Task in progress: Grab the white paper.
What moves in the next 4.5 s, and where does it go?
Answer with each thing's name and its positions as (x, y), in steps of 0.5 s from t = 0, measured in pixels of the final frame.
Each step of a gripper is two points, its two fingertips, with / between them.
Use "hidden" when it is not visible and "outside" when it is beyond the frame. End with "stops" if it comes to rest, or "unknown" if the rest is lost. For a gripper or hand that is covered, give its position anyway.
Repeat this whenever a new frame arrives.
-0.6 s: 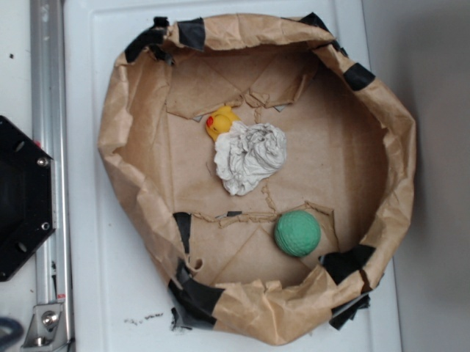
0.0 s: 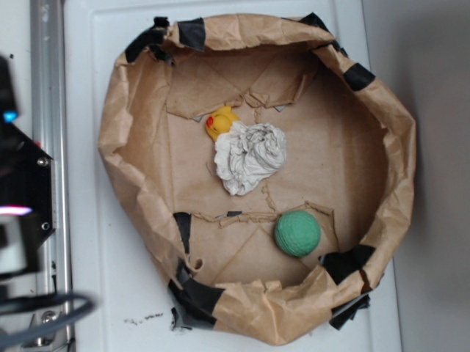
crumpled white paper: (250, 157) (250, 157) (250, 157) (253, 159) (257, 163) (259, 167) (263, 164) (272, 157) (277, 151) (279, 147)
green ball: (297, 233) (297, 233) (297, 233) (297, 233) (297, 233) (297, 233) (300, 232) (306, 229) (307, 256) (307, 283)
black robot gripper: outside outside (256, 233)/(253, 125) (256, 227)/(256, 123) (263, 214)/(265, 121) (277, 199)/(274, 120) (279, 199)/(272, 116) (296, 201)/(291, 114) (300, 200)/(298, 112) (300, 199)/(301, 110)

